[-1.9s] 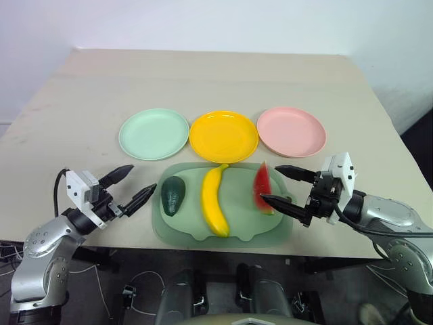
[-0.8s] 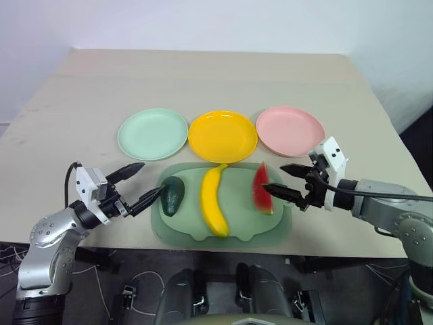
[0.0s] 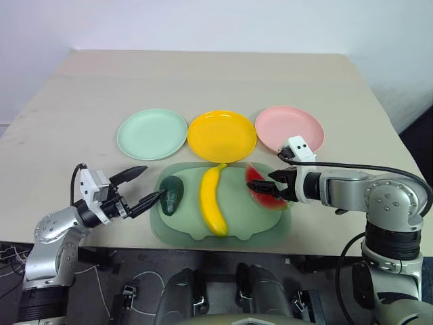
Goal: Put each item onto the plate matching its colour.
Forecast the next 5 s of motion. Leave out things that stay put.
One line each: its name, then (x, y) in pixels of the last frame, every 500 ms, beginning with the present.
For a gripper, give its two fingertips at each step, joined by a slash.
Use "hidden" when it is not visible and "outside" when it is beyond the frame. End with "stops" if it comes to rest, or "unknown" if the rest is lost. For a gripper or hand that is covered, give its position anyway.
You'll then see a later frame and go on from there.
red watermelon slice: (262, 190) (261, 190) (258, 187) (277, 140) (279, 126) stops
yellow banana: (211, 201) (210, 201) (210, 201) (206, 201) (206, 200) (206, 200) (206, 200) (206, 200) (206, 200) (205, 200) (210, 192)
left gripper: (147, 167)/(165, 190) (149, 169)/(166, 192) (147, 170)/(165, 192) (144, 170)/(162, 193) (135, 175)/(156, 197) (132, 174)/(153, 197) (135, 167)/(156, 190) (149, 157)/(170, 180) (155, 154)/(175, 177) (154, 157)/(174, 180) (152, 161)/(169, 185)
right gripper: (268, 175)/(247, 184) (263, 183)/(247, 198) (260, 178)/(243, 190) (280, 136)/(264, 143) (283, 125)/(265, 132) (296, 109)/(273, 119) (250, 157)/(233, 170) (225, 172)/(204, 187) (213, 178)/(192, 196) (207, 181)/(188, 198) (212, 179)/(197, 192)

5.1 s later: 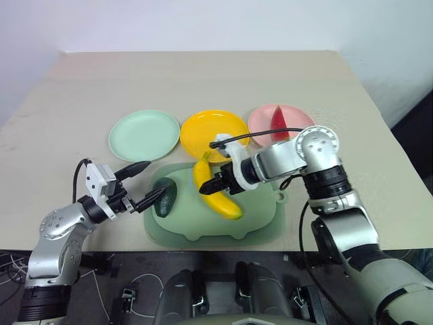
red watermelon slice: (279, 126) (279, 126) hidden hidden hidden hidden (285, 127) (288, 128) stops
yellow banana: (212, 190) (213, 151) (210, 132) (206, 137) (207, 137) (209, 137) (211, 137) (214, 137) stops
dark green avocado: (164, 196) (164, 196) (164, 196) (163, 196) (163, 196) (165, 196) (167, 195) (170, 194) (170, 194) (175, 194) (141, 147)
left gripper: (152, 162)/(168, 186) (147, 162)/(166, 186) (143, 162)/(164, 185) (135, 166)/(158, 188) (132, 169)/(154, 191) (137, 170)/(158, 192) (143, 172)/(163, 194) (162, 174)/(178, 195) (170, 178)/(189, 197) (175, 183)/(192, 200) (135, 137)/(160, 150)
right gripper: (214, 178)/(199, 191) (216, 142)/(201, 151) (214, 123)/(198, 131) (215, 119)/(194, 131) (226, 108)/(204, 123) (229, 129)/(211, 152) (232, 151)/(218, 181) (235, 160)/(222, 193) (240, 164)/(227, 196) (240, 167)/(229, 200) (242, 165)/(230, 199)

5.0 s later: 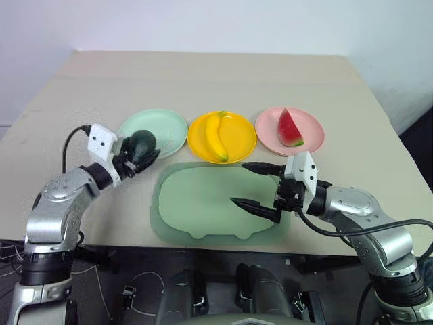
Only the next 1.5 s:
dark green avocado: (141, 147) (158, 130) (153, 135) (156, 136)
left gripper: (135, 137)/(160, 150) (153, 125)/(174, 131) (144, 124)/(167, 134) (133, 113)/(159, 131)
right gripper: (242, 165)/(230, 199) (241, 149)/(227, 179) (244, 148)/(229, 178) (251, 142)/(235, 172)

